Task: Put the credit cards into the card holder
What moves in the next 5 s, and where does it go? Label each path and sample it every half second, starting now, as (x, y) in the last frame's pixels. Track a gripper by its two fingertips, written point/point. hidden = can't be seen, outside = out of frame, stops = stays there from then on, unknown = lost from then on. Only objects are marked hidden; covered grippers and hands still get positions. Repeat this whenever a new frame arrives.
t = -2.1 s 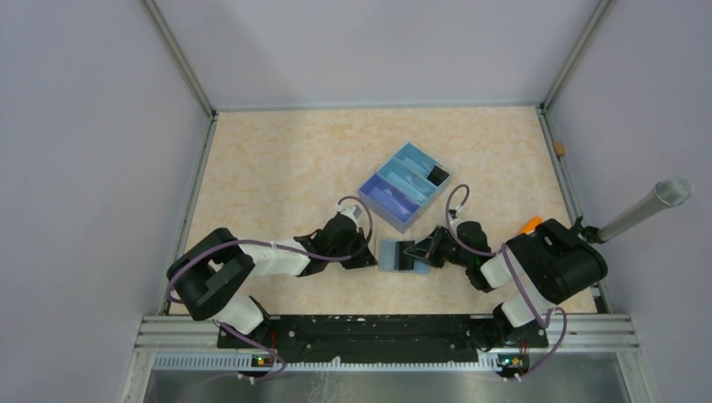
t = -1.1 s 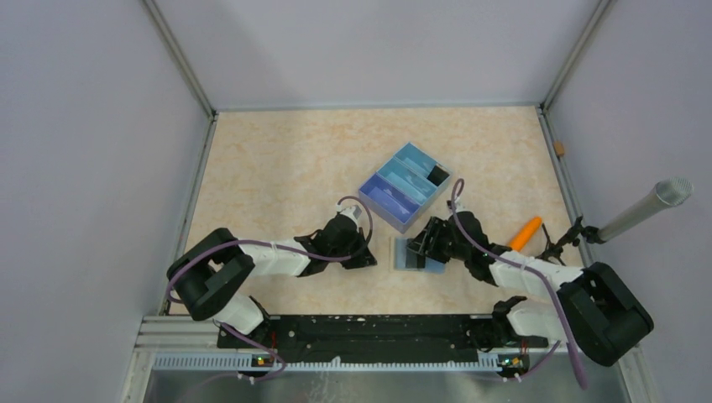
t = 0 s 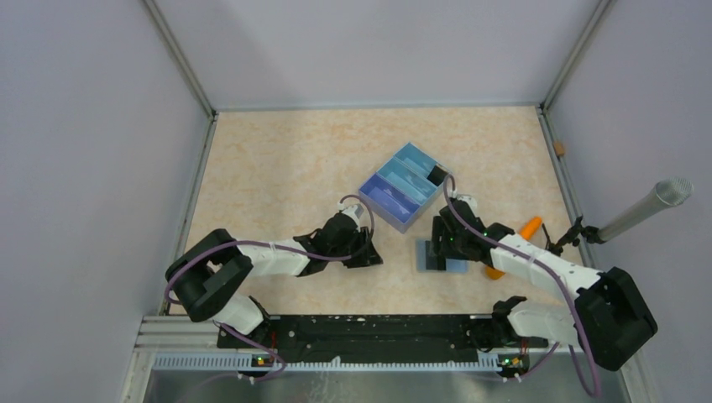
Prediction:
beige card holder with blue sleeves: (442, 256) (435, 256) (426, 256) (426, 256) (428, 256) (419, 257) (409, 258) (399, 258) stops
black credit card: (435, 255) (422, 255) (413, 256) (413, 256) (415, 256) (405, 257) (395, 259) (385, 260) stops
robot's left gripper: (374, 261)/(381, 260) (374, 261)/(381, 261) (371, 260)/(379, 259) (356, 256)/(376, 254) (343, 250)/(368, 246) (334, 245)/(358, 240) (313, 215)/(341, 213) (299, 211)/(327, 212) stops
robot's right gripper: (431, 250)/(452, 252) (417, 252)/(431, 254) (395, 255)/(408, 256) (403, 248)/(421, 250) (406, 253)/(425, 255) (383, 258)/(398, 257) (389, 196)/(414, 194) (435, 167)/(457, 166) (435, 175)/(454, 171) (442, 167)/(459, 163) (438, 166)/(458, 160)

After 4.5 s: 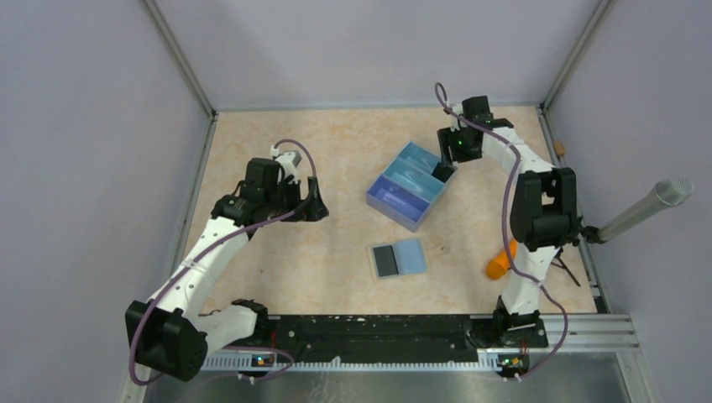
black credit card: (443, 171) (444, 171) (444, 170) (446, 167) (447, 162) (436, 165) (403, 187) (373, 241) (377, 250) (384, 258) (388, 260)
robot's left gripper: (299, 212)/(327, 212) (301, 214)/(328, 213) (301, 214)/(328, 214) (302, 214)/(329, 214) (302, 215)/(329, 214) (307, 216)/(333, 217) (335, 214)/(354, 217) (370, 235)/(374, 238) (375, 252)/(375, 252) (387, 258)/(387, 258) (389, 260)/(389, 260)
robot's right gripper: (443, 165)/(459, 161) (438, 166)/(458, 160) (440, 175)/(460, 169) (447, 167)/(462, 163) (452, 160)/(458, 158) (452, 145)/(452, 145) (416, 162)/(416, 162) (380, 230)/(380, 230) (388, 223)/(398, 219) (443, 244)/(459, 247) (438, 242)/(447, 244)

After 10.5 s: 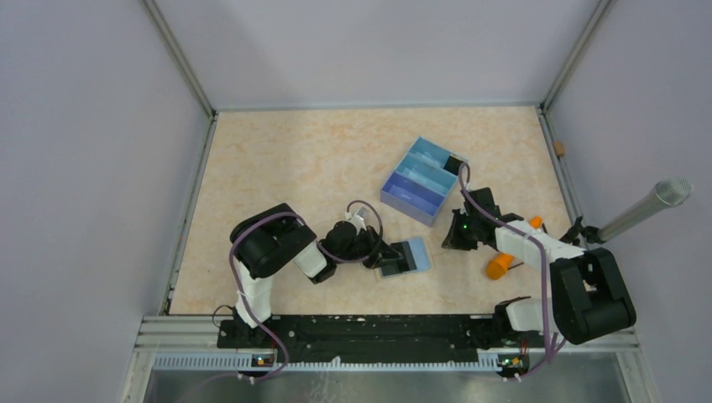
black credit card: (404, 256) (404, 256) (406, 256) (408, 255) (413, 256) (417, 256) (419, 256) (420, 257) (421, 254) (419, 257) hidden
robot's left gripper: (402, 256)/(402, 256) (397, 252)/(403, 248) (391, 253)/(402, 249) (398, 255)/(408, 252) (404, 256)/(413, 254) (409, 258)/(417, 255) (414, 258)/(423, 255) (399, 254)/(414, 252) (379, 251)/(394, 249) (383, 262)/(388, 260) (377, 260)/(385, 258)
robot's right gripper: (445, 245)/(445, 245) (447, 246)/(447, 246) (447, 246)/(447, 246) (447, 246)/(447, 246) (448, 247)/(448, 247) (452, 247)/(452, 247) (453, 247)/(453, 247) (455, 247)/(455, 247) (451, 235)/(451, 235) (423, 240)/(423, 240) (391, 249)/(391, 249)

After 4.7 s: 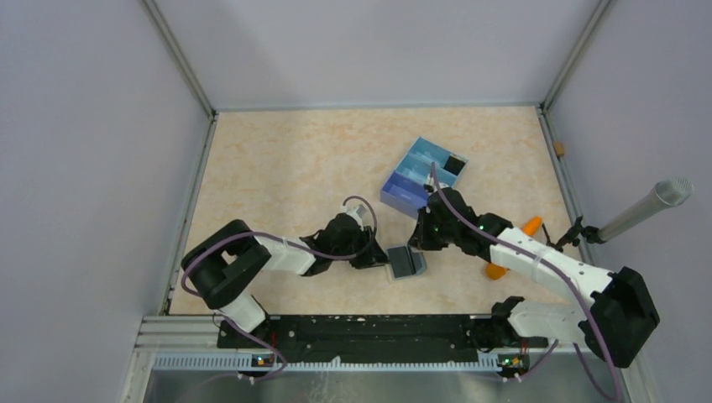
beige card holder with blue sleeves: (407, 260) (403, 262) (406, 260) (406, 259) (401, 260) (399, 263) (399, 263) (396, 260) (394, 229) (383, 204) (370, 204)
robot's left gripper: (385, 262)/(390, 260) (359, 257)/(370, 252) (335, 252)/(352, 246) (336, 251)/(353, 245) (344, 253)/(361, 247) (372, 250)/(388, 247) (383, 254)/(388, 254) (384, 254)/(387, 254) (363, 232)/(384, 230) (365, 207)/(387, 197) (364, 215)/(383, 203)
robot's right gripper: (410, 243)/(410, 243) (383, 250)/(386, 250) (376, 225)/(399, 223) (436, 244)/(453, 246) (406, 253)/(422, 253) (397, 257)/(413, 257) (404, 261)/(419, 263) (400, 274)/(405, 276) (401, 240)/(401, 240) (392, 224)/(393, 224) (389, 229)/(390, 229)

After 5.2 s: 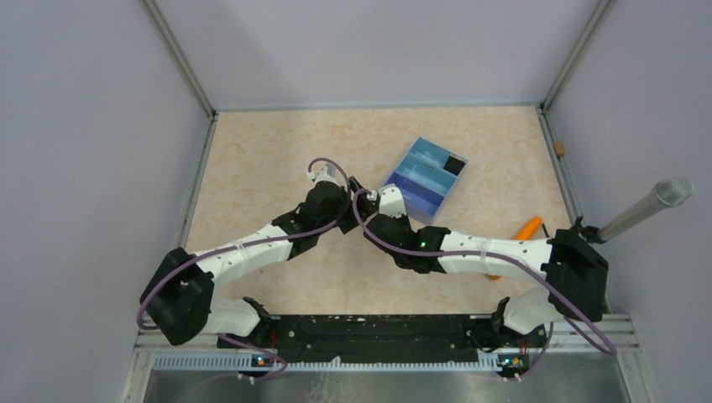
beige card holder with blue sleeves: (367, 205) (365, 206) (365, 213) (363, 223) (366, 246) (364, 261) (360, 263) (360, 263) (361, 263) (368, 264) (369, 264)
robot's left gripper: (367, 216)/(384, 203) (369, 215)/(386, 201) (373, 218)/(383, 210) (380, 218)/(381, 218) (364, 245)/(364, 245) (341, 258)/(355, 253) (340, 258)/(353, 251) (336, 261)/(350, 253) (342, 262)/(353, 256) (351, 259)/(356, 257) (354, 258)/(358, 256)
robot's right gripper: (390, 229)/(391, 229) (381, 231)/(381, 231) (385, 234)/(385, 234) (388, 241)/(393, 238) (374, 240)/(397, 229) (389, 252)/(409, 248) (386, 248)/(395, 247) (382, 245)/(387, 244) (381, 243)/(381, 243) (376, 245)/(376, 245) (372, 252)/(372, 252)

